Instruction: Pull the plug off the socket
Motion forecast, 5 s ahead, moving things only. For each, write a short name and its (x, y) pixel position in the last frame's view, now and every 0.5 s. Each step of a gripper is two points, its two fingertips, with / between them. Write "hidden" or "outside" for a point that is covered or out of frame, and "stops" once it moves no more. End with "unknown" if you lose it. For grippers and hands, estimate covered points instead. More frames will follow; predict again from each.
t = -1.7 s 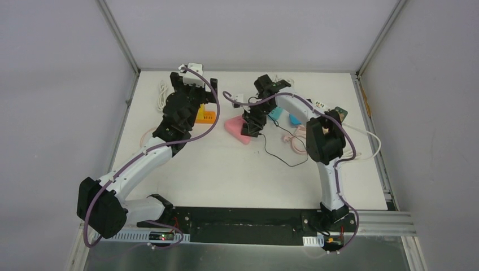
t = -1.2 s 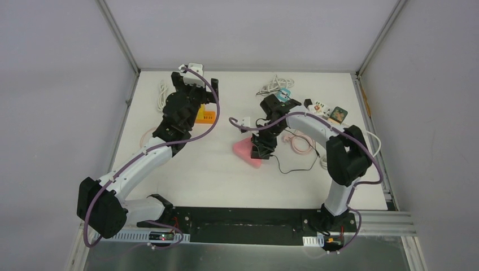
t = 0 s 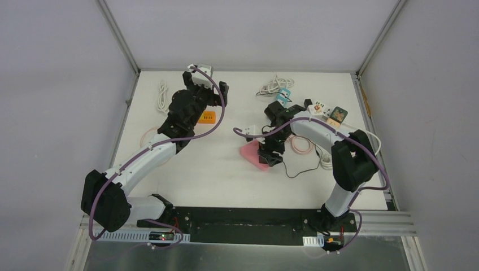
robot's left gripper: (209, 75)/(229, 83) (212, 76)/(232, 83) (219, 82)/(237, 90) (232, 129)/(244, 132) (244, 147)/(256, 148) (244, 153)/(255, 150) (253, 162)/(262, 157) (256, 156)/(261, 151) (258, 153)/(261, 150) stops
robot's right gripper: (270, 165)/(270, 152) (272, 160)/(273, 144) (273, 158)/(274, 142) (274, 160)/(273, 143) (273, 161)/(273, 145) (271, 158)/(272, 141) (271, 157)/(272, 141) (272, 161)/(273, 144) (272, 163)/(272, 148) (272, 157)/(272, 151) (271, 155)/(271, 150)

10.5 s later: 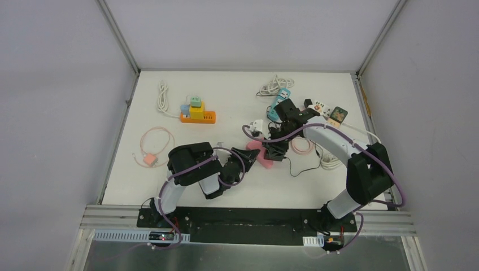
black power adapter plug: (273, 156) (275, 162) (276, 160) (279, 154) (282, 137) (284, 107) (278, 79) (272, 51) (262, 58) (260, 79) (261, 97)
robot's right gripper: (270, 156)/(270, 151) (272, 163)/(271, 157) (274, 159)/(274, 154) (277, 155)/(277, 150) (282, 138)/(282, 132) (284, 108)/(285, 101) (279, 78)/(281, 71) (270, 49)/(274, 42) (261, 53)/(266, 49) (260, 79)/(264, 77) (258, 96)/(262, 95)

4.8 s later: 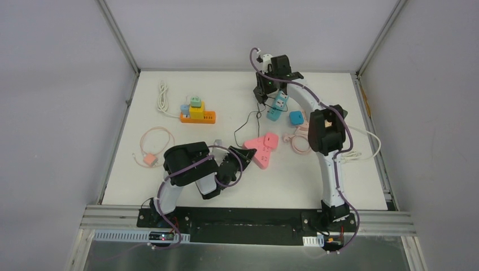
robot's right gripper: (258, 91)/(262, 90) (254, 100)/(267, 96) (263, 99)/(275, 87) (275, 138)/(282, 125) (278, 140)/(283, 126) (280, 140)/(285, 129) (280, 140)/(285, 129) (280, 140)/(285, 130) (280, 141)/(285, 132) (275, 138)/(283, 131) (272, 141)/(280, 135)

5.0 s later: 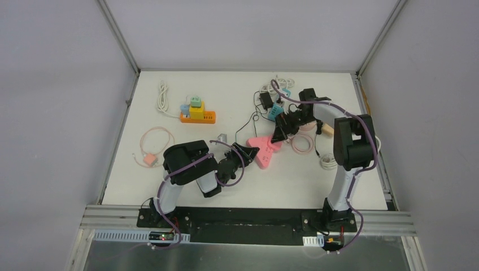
robot's right gripper: (272, 141)/(280, 135) (273, 144)/(278, 137) (274, 140)/(279, 136) (271, 134)/(277, 133) (270, 135)/(276, 134) (271, 135)/(277, 133) (282, 137)/(287, 124) (284, 144)/(275, 126) (279, 145)/(270, 135) (274, 142)/(270, 137) (276, 148)/(274, 145)

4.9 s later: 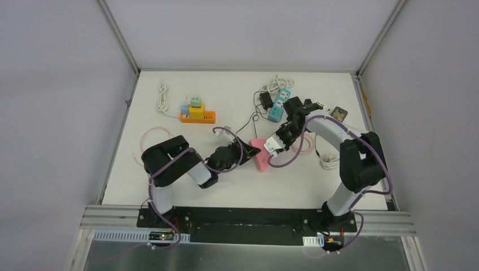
pink triangular power socket: (263, 153) (267, 163) (270, 167) (270, 168) stops
robot's left gripper: (257, 154)/(260, 154) (259, 162)/(261, 163) stops
robot's right gripper: (276, 146)/(273, 142) (279, 158)/(277, 155) (281, 162)/(280, 159) (279, 165)/(278, 162) (281, 164)/(280, 161) (280, 165)/(279, 162) stops

